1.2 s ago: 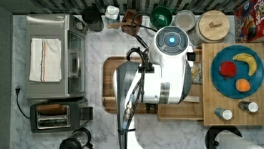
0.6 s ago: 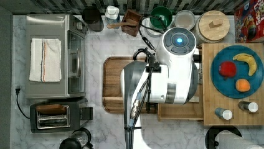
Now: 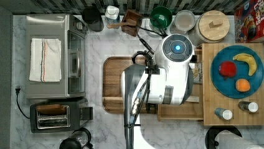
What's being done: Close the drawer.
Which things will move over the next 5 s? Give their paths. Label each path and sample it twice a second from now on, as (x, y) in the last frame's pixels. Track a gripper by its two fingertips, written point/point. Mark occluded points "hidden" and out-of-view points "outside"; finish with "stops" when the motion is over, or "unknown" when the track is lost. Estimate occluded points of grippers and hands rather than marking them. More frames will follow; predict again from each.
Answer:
wooden drawer with black handle: (181, 84) (181, 84) (181, 84) (181, 84) (181, 84) (184, 84) (190, 84) (202, 84) (214, 84) (224, 84) (224, 84)
bag of potato chips: (188, 73) (188, 73) (188, 73) (188, 73) (188, 73) (190, 73) (196, 73) hidden hidden hidden hidden
pale rectangular bar: (188, 98) (188, 98) (188, 98) (188, 98) (188, 98) (190, 98) (196, 98) hidden hidden hidden hidden
gripper: (166, 72)/(154, 62) (149, 73)/(132, 63) (120, 70)/(113, 67) (125, 73)/(122, 73) (136, 83)/(133, 83) (147, 89)/(144, 89) (156, 81)/(153, 82) (166, 77)/(163, 78) (181, 77)/(178, 78) (190, 77)/(187, 78) (191, 77)/(188, 78)

